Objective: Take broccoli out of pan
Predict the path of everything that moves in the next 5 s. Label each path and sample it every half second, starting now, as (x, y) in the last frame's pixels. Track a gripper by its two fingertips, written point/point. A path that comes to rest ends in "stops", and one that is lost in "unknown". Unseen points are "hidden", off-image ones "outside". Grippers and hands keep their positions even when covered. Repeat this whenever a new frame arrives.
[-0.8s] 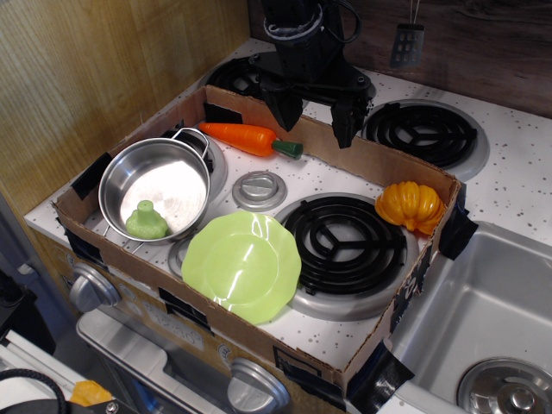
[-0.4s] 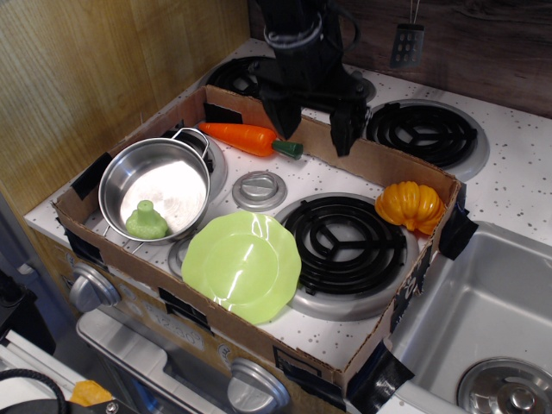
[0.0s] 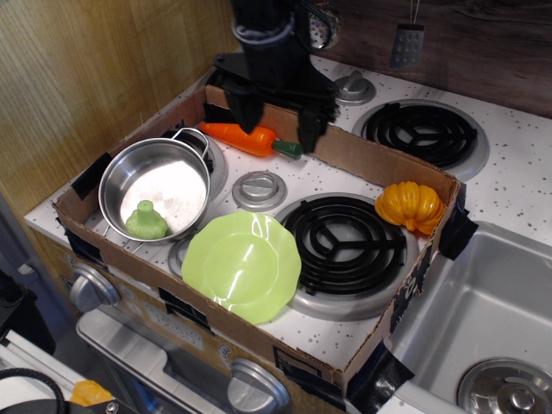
green toy broccoli: (147, 222) (147, 222) (147, 222) (147, 222) (147, 222) (147, 222) (154, 202) (163, 178) (172, 154) (270, 147) (336, 182)
black robot gripper: (248, 134)/(307, 154) (199, 136)/(260, 157) (146, 145)/(204, 171) (115, 166)/(171, 192) (112, 192)/(168, 217) (113, 214)/(166, 238) (124, 198)/(168, 218) (140, 174)/(172, 189) (155, 150)/(177, 160) (253, 147)/(277, 153) (317, 185)/(344, 189)

